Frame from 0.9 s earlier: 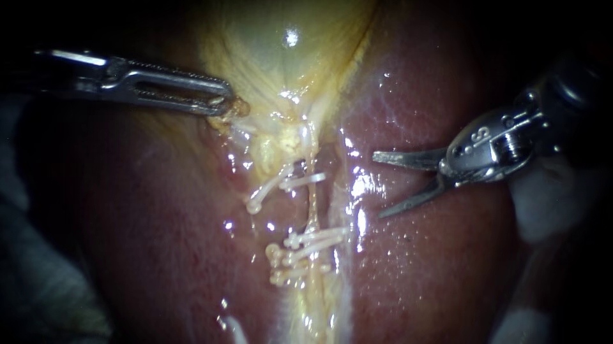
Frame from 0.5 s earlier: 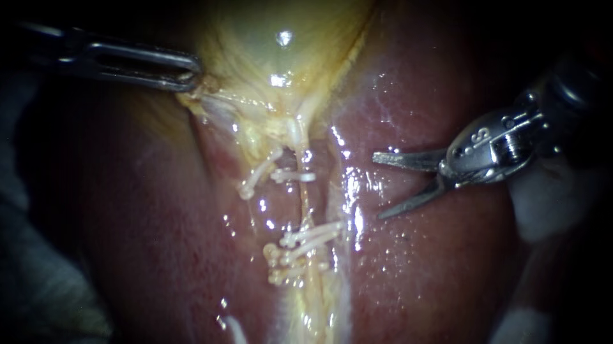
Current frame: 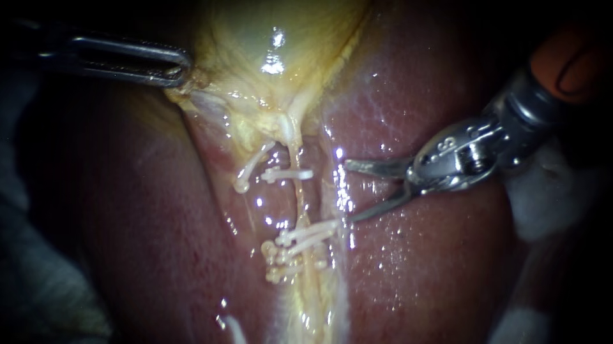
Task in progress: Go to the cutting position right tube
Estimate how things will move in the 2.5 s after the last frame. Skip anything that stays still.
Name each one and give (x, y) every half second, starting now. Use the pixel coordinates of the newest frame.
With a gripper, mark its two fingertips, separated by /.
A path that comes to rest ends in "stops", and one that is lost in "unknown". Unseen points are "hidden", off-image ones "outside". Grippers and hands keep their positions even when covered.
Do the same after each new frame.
right gripper: (344, 164)/(348, 221) (316, 183)/(311, 228) (279, 193)/(281, 234) (246, 199)/(256, 239) (237, 208)/(248, 248) (229, 199)/(242, 241)

